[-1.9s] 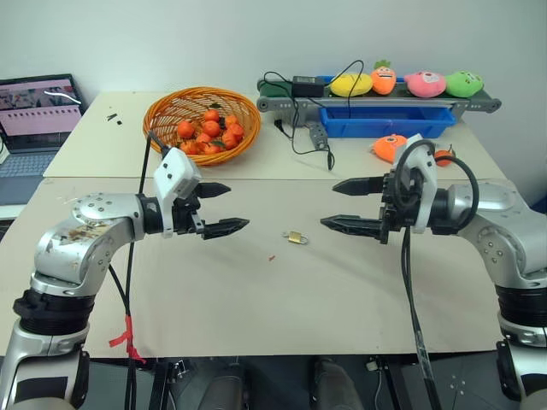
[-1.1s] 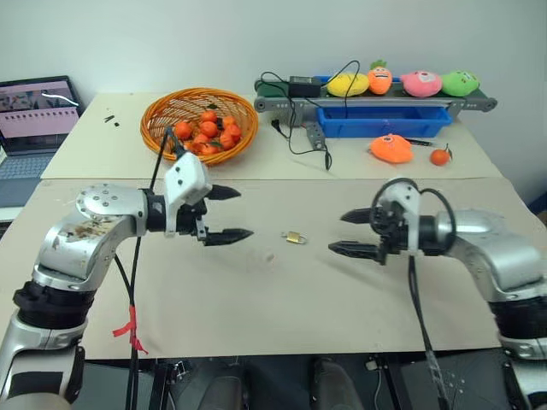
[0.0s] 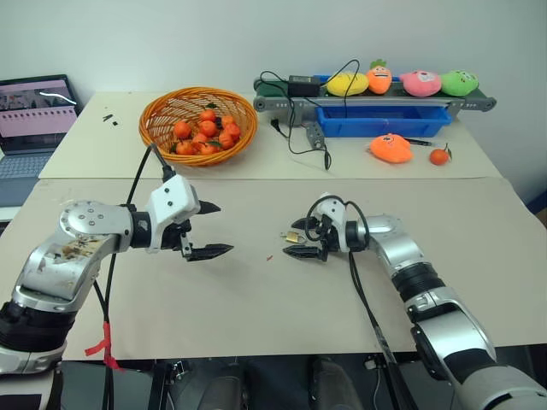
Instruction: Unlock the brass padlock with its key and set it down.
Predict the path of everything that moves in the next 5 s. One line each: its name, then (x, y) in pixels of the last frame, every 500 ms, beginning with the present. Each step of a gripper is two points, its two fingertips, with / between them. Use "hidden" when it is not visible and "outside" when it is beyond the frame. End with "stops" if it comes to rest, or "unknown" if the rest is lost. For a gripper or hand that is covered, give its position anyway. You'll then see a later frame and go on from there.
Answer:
brass padlock: (297, 238) (297, 237) (303, 226) (310, 215) (305, 211) (301, 205) stops
small silver key: (286, 234) (285, 234) (290, 223) (295, 212) (290, 208) (288, 203) stops
left gripper: (221, 209)/(234, 247) (220, 208)/(233, 247) (238, 201)/(248, 223) (255, 194)/(262, 199) (275, 199)/(281, 199) (287, 204)/(292, 202) (285, 204)/(290, 201) (287, 202)/(290, 199) (285, 200)/(289, 197) (286, 200)/(290, 198) (291, 202)/(296, 200)
right gripper: (291, 225)/(282, 250) (291, 231)/(288, 242) (297, 219)/(293, 232) (303, 207)/(299, 222) (298, 202)/(294, 218) (294, 196)/(290, 213) (297, 196)/(292, 213) stops

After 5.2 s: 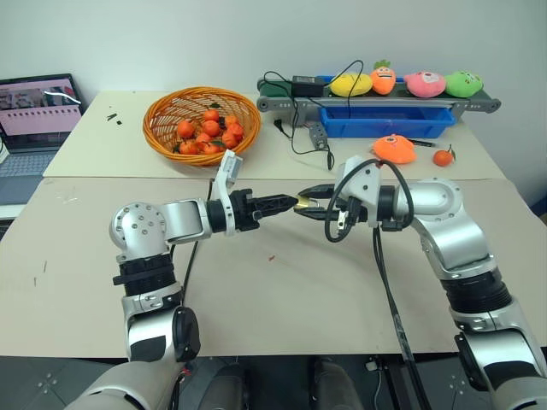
brass padlock: (305, 202) (305, 202) (305, 202) (305, 202) (306, 200) (308, 192) (309, 189) (309, 193) (310, 196) (310, 199) (310, 204)
small silver key: (291, 201) (291, 200) (291, 200) (291, 200) (292, 198) (292, 188) (293, 187) (294, 190) (295, 193) (294, 197) (294, 202)
right gripper: (297, 194)/(294, 210) (298, 194)/(294, 210) (298, 194)/(295, 210) (299, 194)/(295, 210) (299, 192)/(295, 208) (301, 183)/(297, 200) (302, 182)/(298, 198) (302, 184)/(298, 201) (302, 187)/(299, 204) (302, 191)/(299, 208) (301, 196)/(298, 213)

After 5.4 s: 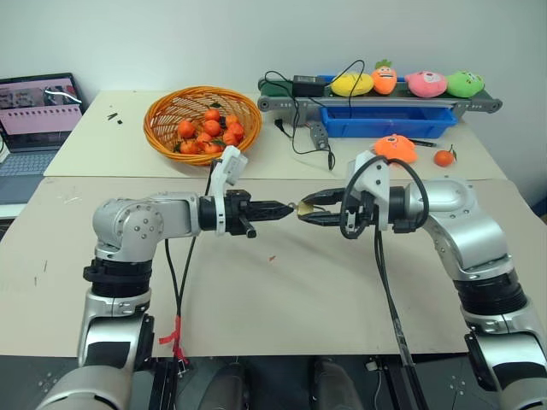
left gripper: (292, 208)/(294, 210) (301, 217)/(307, 216) (297, 207)/(303, 205) (303, 202)/(311, 199) (307, 201)/(313, 199) (310, 201)/(315, 198) (310, 204)/(315, 202) (303, 202)/(306, 199) (308, 199)/(312, 196) stops
right gripper: (301, 201)/(297, 217) (306, 196)/(302, 212) (306, 195)/(302, 212) (306, 195)/(302, 212) (306, 194)/(301, 212) (305, 194)/(300, 212) (304, 190)/(298, 219) (338, 207)/(328, 237) (327, 212)/(325, 214) (327, 206)/(325, 208) (329, 199)/(328, 202)

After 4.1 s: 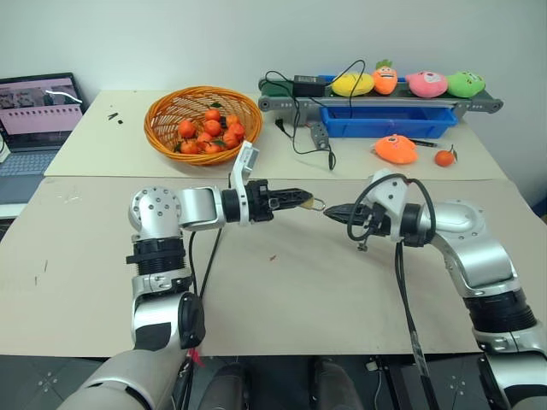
brass padlock: (311, 203) (313, 203) (314, 202) (316, 198) (317, 197) (322, 194) (323, 195) (322, 196) (314, 203) (296, 227) (294, 250)
small silver key: (296, 199) (297, 199) (299, 197) (301, 194) (302, 193) (307, 190) (307, 192) (306, 195) (299, 202) (281, 225) (282, 249)
left gripper: (309, 199)/(314, 196) (311, 199)/(315, 195) (312, 197)/(317, 194) (315, 194)/(319, 190) (315, 192)/(320, 188) (320, 190)/(324, 186) (320, 191)/(324, 188) (319, 195)/(323, 191) (311, 202)/(315, 199) (293, 225)/(297, 222) (294, 248)/(299, 244)
right gripper: (326, 211)/(323, 214) (328, 204)/(326, 207) (330, 201)/(329, 204) (337, 212)/(336, 214) (331, 201)/(329, 204) (328, 201)/(327, 203) (329, 195)/(327, 198) (329, 193)/(328, 195) (333, 196)/(331, 199) (355, 198)/(353, 201) (351, 199)/(349, 202)

